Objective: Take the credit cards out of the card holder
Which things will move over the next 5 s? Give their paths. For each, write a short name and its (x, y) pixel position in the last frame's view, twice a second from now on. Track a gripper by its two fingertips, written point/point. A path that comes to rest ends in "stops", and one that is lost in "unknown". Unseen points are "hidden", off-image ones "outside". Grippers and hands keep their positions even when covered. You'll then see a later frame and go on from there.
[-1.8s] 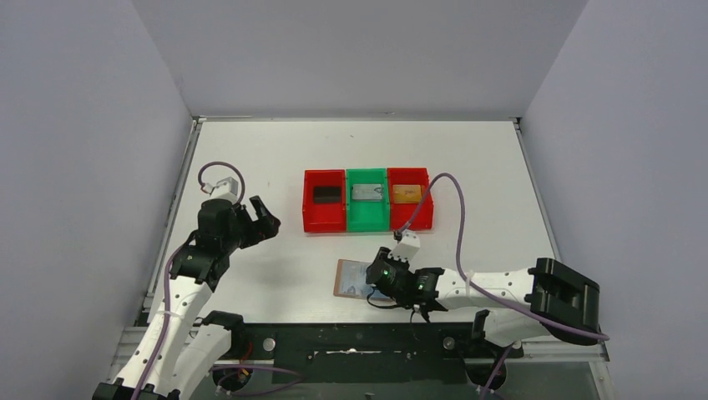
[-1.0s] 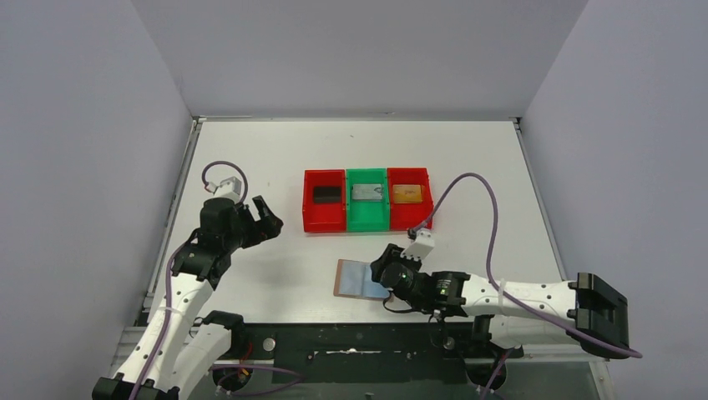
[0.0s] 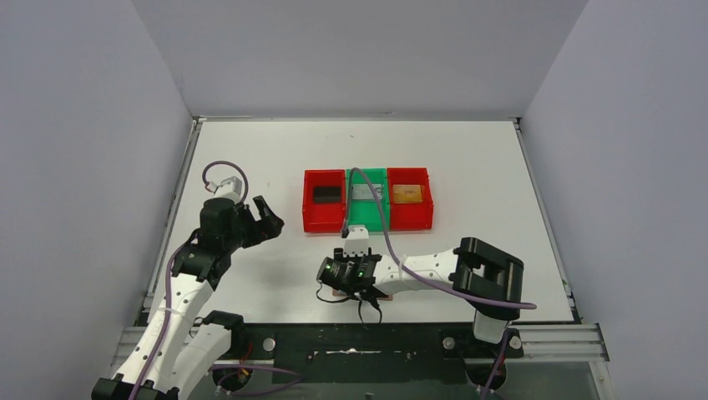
brown card holder with blue sleeves: (364, 281) (371, 281) (378, 283) (379, 283) (379, 283) (384, 283) (388, 285) stops
silver credit card: hidden (357, 278) (364, 281) (366, 281) (367, 281) (370, 281) (374, 282) stops
left gripper: (283, 224)/(259, 198) (302, 232)/(276, 205) (356, 266)/(339, 234) (370, 274)/(356, 241) (372, 273)/(358, 241) (376, 274)/(369, 241) (390, 282)/(385, 249) (392, 283)/(386, 249) (383, 276)/(374, 242) (399, 287)/(391, 251) (398, 289)/(393, 255)
right gripper: (334, 282)/(336, 257) (354, 279)/(362, 257) (367, 276)/(388, 256) (374, 273)/(399, 256) (375, 273)/(403, 256) (378, 268)/(410, 252) (396, 267)/(425, 250) (399, 269)/(427, 251) (394, 280)/(417, 257) (401, 267)/(431, 250) (397, 277)/(423, 255)

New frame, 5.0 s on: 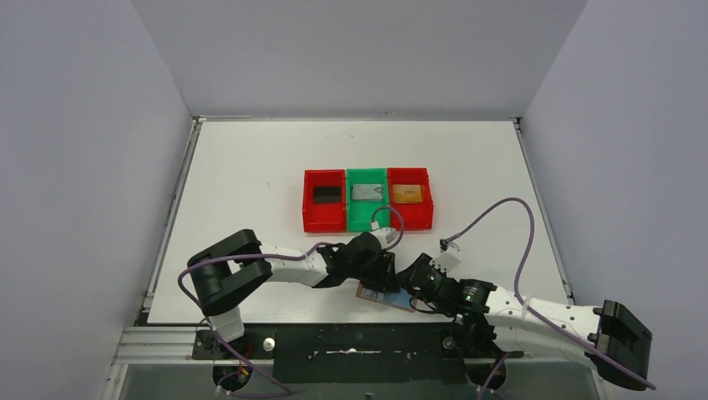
brown card holder with blue sleeves: (389, 286) (387, 286) (373, 284) (366, 283) (370, 284) (375, 286) (376, 286) (381, 283) stops
silver credit card: (376, 283) (374, 283) (359, 283) (352, 283) (357, 284) (363, 287) (364, 287) (370, 285) (374, 284) stops
left gripper: (398, 290)/(393, 255) (382, 285)/(376, 252) (361, 283)/(353, 253) (349, 283)/(340, 253) (347, 287)/(341, 257) (352, 285)/(344, 255) (359, 281)/(346, 250) (361, 284)/(348, 256) stops
right gripper: (397, 277)/(423, 255) (385, 280)/(408, 256) (365, 278)/(385, 253) (355, 277)/(372, 251) (360, 279)/(377, 252) (368, 284)/(395, 259) (369, 282)/(398, 259) (374, 278)/(401, 254) (376, 276)/(400, 251) (376, 278)/(397, 252) (380, 280)/(405, 255)

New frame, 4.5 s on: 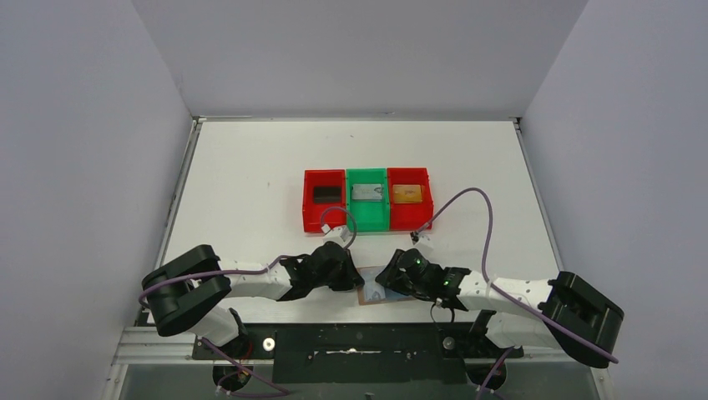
brown card holder with blue sleeves: (386, 284) (386, 285) (385, 286) (383, 287) (383, 286) (383, 286) (383, 286) (380, 286) (374, 285) stops
silver credit card: (375, 285) (376, 286) (378, 286) (377, 286) (377, 286) (377, 286) (377, 286) (380, 281) (391, 268) (397, 251) (388, 217)
left gripper: (363, 284)/(350, 256) (362, 284)/(350, 256) (361, 283)/(350, 256) (360, 283)/(350, 255) (364, 280)/(357, 248) (373, 286)/(368, 253) (369, 287)/(362, 257) (366, 287)/(358, 257) (360, 286)/(352, 257) (345, 263)/(335, 237) (310, 236)/(294, 209)
right gripper: (376, 278)/(397, 252) (380, 280)/(406, 255) (385, 282)/(414, 258) (388, 283)/(419, 260) (387, 282)/(418, 259) (387, 282)/(418, 259) (384, 280)/(416, 257) (385, 277)/(413, 259) (396, 267)/(407, 259) (400, 252)/(405, 250) (393, 221)/(397, 219)

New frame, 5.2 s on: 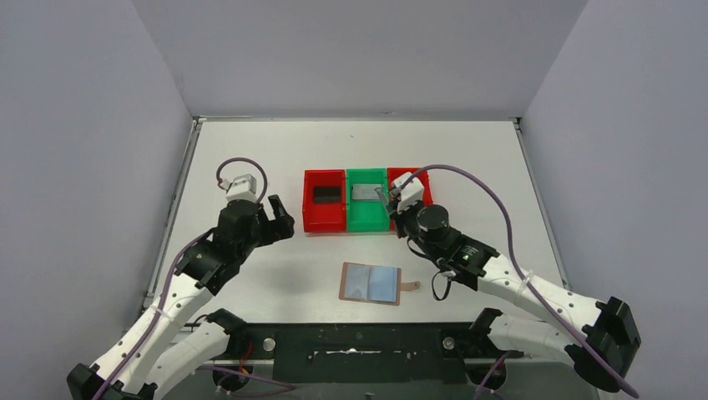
silver credit card: (384, 200) hidden hidden hidden hidden hidden (366, 195) (366, 193) hidden hidden hidden
left gripper: (293, 223)/(274, 197) (287, 227)/(268, 196) (280, 231)/(261, 196) (279, 231)/(260, 196) stops
right gripper: (389, 207)/(393, 203) (373, 202)/(376, 198) (356, 198)/(359, 192) (356, 200)/(358, 193) (354, 200)/(356, 193) (356, 197)/(360, 190) (357, 195)/(365, 185) (361, 203)/(360, 180) (356, 204)/(352, 180) (357, 202)/(350, 178) (354, 210)/(347, 185)

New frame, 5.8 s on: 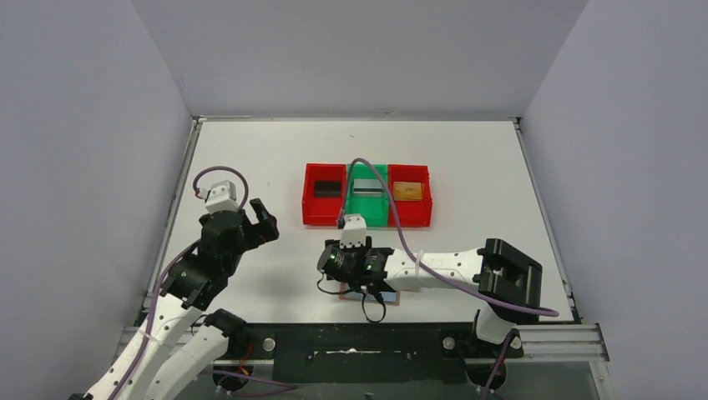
left gripper: (277, 234)/(256, 200) (278, 234)/(257, 200) (279, 234)/(258, 200) (293, 231)/(272, 205) (335, 257)/(311, 228) (358, 277)/(341, 244) (358, 284)/(343, 251) (362, 288)/(349, 255) (372, 282)/(364, 251) (383, 294)/(391, 265) (394, 301)/(403, 266)
right gripper: (331, 273)/(331, 246) (335, 287)/(337, 261) (340, 288)/(344, 262) (353, 282)/(362, 260) (357, 277)/(382, 257) (358, 277)/(388, 257) (358, 276)/(388, 257) (367, 275)/(396, 256) (394, 274)/(419, 254) (406, 286)/(433, 256) (414, 279)/(443, 257)

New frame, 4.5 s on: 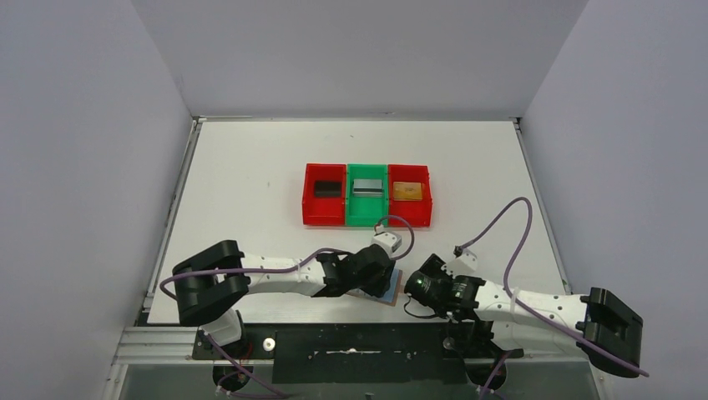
left gripper: (384, 295)/(393, 266) (395, 302)/(404, 266) (372, 278)/(362, 246) (345, 270)/(329, 240) (345, 270)/(328, 240) (352, 271)/(338, 240) (359, 272)/(349, 240) (364, 275)/(355, 243) stops
right gripper: (407, 287)/(434, 256) (415, 279)/(444, 257) (398, 264)/(430, 250) (371, 268)/(396, 245) (362, 274)/(381, 248) (364, 272)/(385, 246) (367, 270)/(389, 245) (371, 270)/(395, 245) (371, 274)/(394, 249) (375, 277)/(403, 253) (378, 277)/(412, 254)

